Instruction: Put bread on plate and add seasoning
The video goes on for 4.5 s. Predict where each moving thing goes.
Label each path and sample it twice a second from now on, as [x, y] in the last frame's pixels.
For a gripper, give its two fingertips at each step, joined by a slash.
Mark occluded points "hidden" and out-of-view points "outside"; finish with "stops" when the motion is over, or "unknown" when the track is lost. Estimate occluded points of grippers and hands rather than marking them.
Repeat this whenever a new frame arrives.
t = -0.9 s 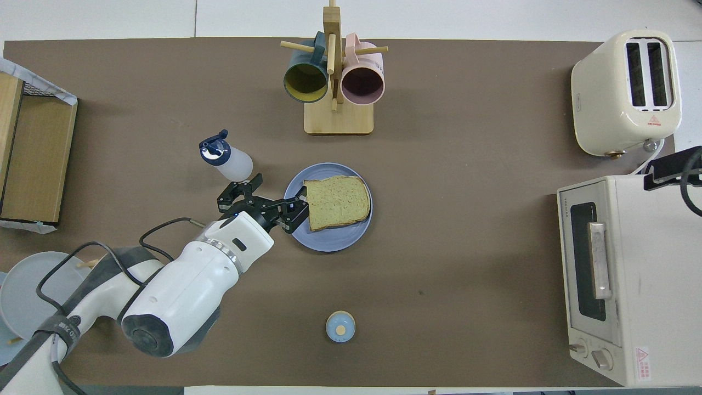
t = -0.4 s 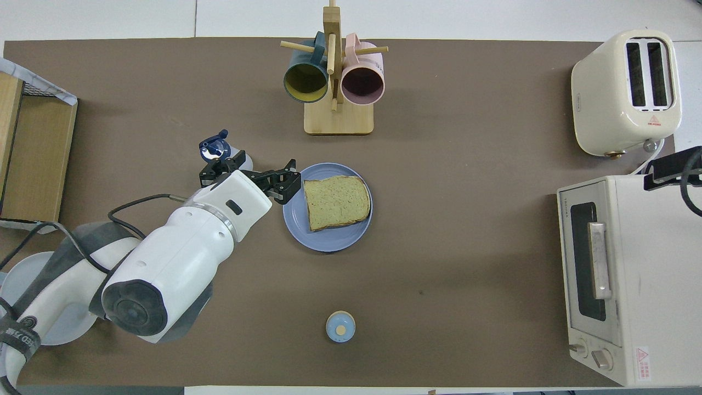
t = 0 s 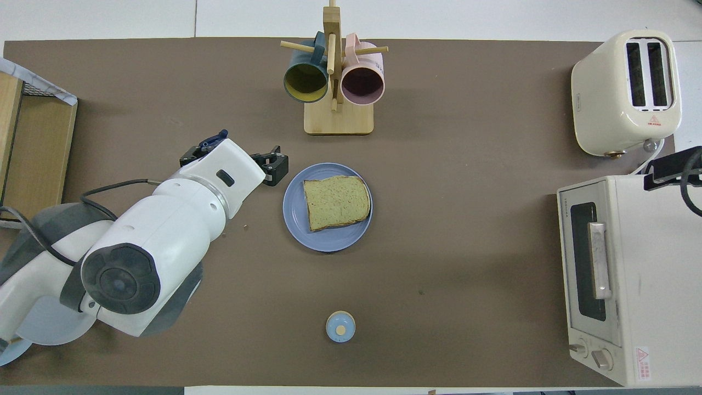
robot's left gripper: [275, 148]/[225, 144] [246, 137]/[193, 138] [181, 137]/[125, 132] [127, 163]/[73, 155] [122, 179]/[67, 171] [99, 185]/[40, 183] [103, 189]/[44, 189] stops

